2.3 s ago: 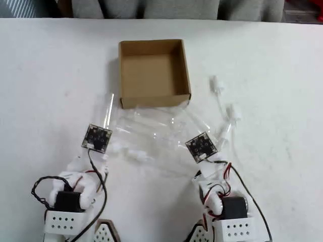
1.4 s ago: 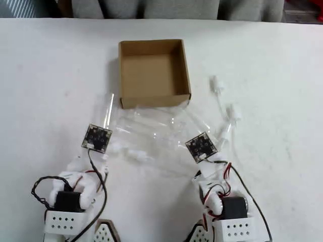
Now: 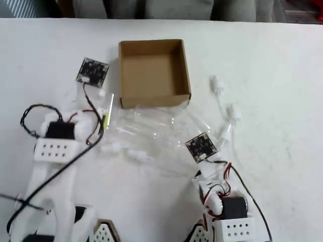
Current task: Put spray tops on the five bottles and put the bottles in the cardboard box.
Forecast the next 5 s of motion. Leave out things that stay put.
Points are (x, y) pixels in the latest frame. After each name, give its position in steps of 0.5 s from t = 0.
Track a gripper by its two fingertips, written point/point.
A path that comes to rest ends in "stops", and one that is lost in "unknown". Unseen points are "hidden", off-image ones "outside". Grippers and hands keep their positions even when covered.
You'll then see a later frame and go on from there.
clear plastic bottle: (104, 113) (104, 113) (103, 115) (92, 116) (60, 120) (62, 125) (38, 142) (40, 153) (41, 151) (42, 147) (42, 140)
left gripper: (91, 120)/(103, 124) (92, 109)/(109, 112) (92, 109)/(118, 114) (84, 111)/(105, 115) (50, 115)/(69, 111) (40, 116)/(72, 112) (27, 119)/(61, 120) (18, 146)/(31, 155) (29, 167)/(41, 177) (42, 170)/(52, 179) (53, 156)/(63, 165)

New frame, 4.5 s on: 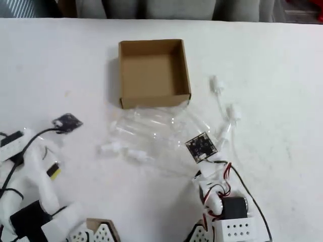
clear plastic bottle: (42, 147) (42, 140) (39, 133) (42, 129) (45, 129) (48, 130) stops
left gripper: (42, 170)/(52, 179) (53, 156)/(63, 165) (57, 147)/(66, 156) (60, 136)/(72, 144) (57, 119)/(70, 126) (57, 114)/(71, 121) (36, 116)/(67, 129) (37, 122)/(67, 137) (37, 128)/(67, 145) (41, 127)/(71, 144) (45, 123)/(75, 138)

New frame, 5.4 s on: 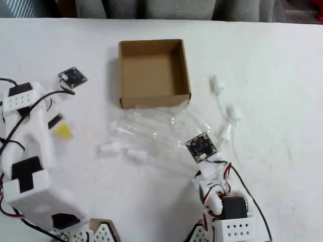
clear plastic bottle: (48, 132) (48, 132) (49, 133) (51, 134) (59, 131) (77, 150) (75, 155) (69, 156) (66, 154) (64, 151) (62, 150)
left gripper: (43, 124)/(72, 139) (44, 126)/(74, 142) (46, 129)/(76, 146) (49, 126)/(76, 142) (58, 115)/(87, 132) (75, 131)/(100, 137) (70, 136)/(93, 137) (60, 138)/(83, 135) (57, 136)/(79, 132) (53, 134)/(76, 129) (51, 133)/(74, 128)
right gripper: (194, 177)/(199, 172) (194, 177)/(199, 172) (194, 177)/(199, 172) (194, 177)/(199, 172) (194, 177)/(199, 172) (194, 177)/(199, 172) (194, 159)/(201, 152) (190, 142)/(200, 133) (171, 150)/(181, 139) (152, 159)/(161, 145) (140, 163)/(149, 148)

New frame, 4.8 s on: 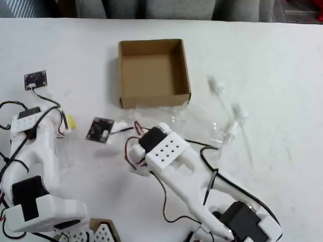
clear plastic bottle: (62, 150) (62, 150) (62, 150) (62, 150) (62, 150) (62, 150) (62, 150) (78, 139) (118, 103) (143, 99) (135, 115)
white spray top: hidden hidden hidden hidden hidden hidden hidden hidden (274, 36) (256, 28) (169, 47)
left gripper: (51, 133)/(74, 128) (51, 133)/(74, 128) (51, 133)/(74, 128) (51, 133)/(74, 128) (51, 133)/(74, 128) (51, 133)/(74, 128) (51, 133)/(74, 128) (70, 121)/(94, 119) (110, 85)/(136, 90) (136, 82)/(164, 92) (132, 96)/(157, 106)
right gripper: (140, 164)/(150, 148) (139, 163)/(148, 148) (139, 162)/(147, 147) (137, 161)/(143, 150) (141, 156)/(146, 147) (151, 144)/(158, 137) (201, 122)/(211, 118) (237, 110)/(249, 110) (259, 44)/(278, 48) (241, 17)/(272, 21) (156, 38)/(187, 36)

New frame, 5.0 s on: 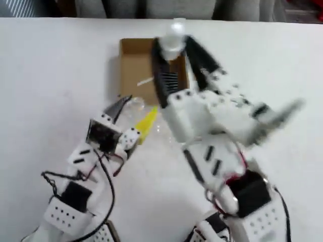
white spray top: (169, 47) (152, 57) (146, 63) (140, 68) (139, 70) (143, 66) (148, 62) (146, 66) (139, 75) (133, 84) (133, 94)
left gripper: (132, 96)/(157, 106) (129, 103)/(153, 117) stops
right gripper: (156, 38)/(187, 36) (138, 49)/(164, 44) (132, 57)/(156, 50) (125, 64)/(149, 56) (124, 67)/(147, 58) (128, 63)/(152, 53) (133, 58)/(157, 49) (131, 62)/(154, 53) (126, 72)/(146, 62) (121, 81)/(140, 73) (121, 93)/(139, 85)

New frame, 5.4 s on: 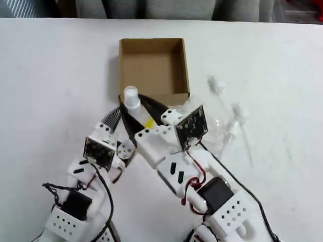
clear plastic bottle: (133, 122) (134, 122) (134, 122) (134, 122) (134, 122) (134, 122) (134, 122) (134, 121) (133, 114) (131, 85) (128, 57)
white spray top: (132, 102) (135, 102) (135, 103) (135, 103) (135, 104) (135, 105) (135, 106) (134, 106) (133, 99) (130, 67) (128, 34)
left gripper: (129, 103)/(153, 116) (129, 103)/(153, 115) (129, 103)/(154, 115) (130, 104)/(154, 114) (130, 104)/(155, 114) (130, 104)/(155, 114) (130, 105)/(155, 114) (130, 104)/(154, 114) (127, 98)/(153, 107) (124, 68)/(151, 75) (122, 37)/(149, 43)
right gripper: (121, 102)/(139, 94) (124, 102)/(141, 94) (125, 101)/(145, 91) (126, 101)/(148, 88) (127, 100)/(151, 84) (128, 90)/(141, 84) (130, 89)/(136, 87) (148, 89)/(154, 88) (192, 100)/(198, 100) (201, 117)/(206, 116) (209, 134)/(214, 132)

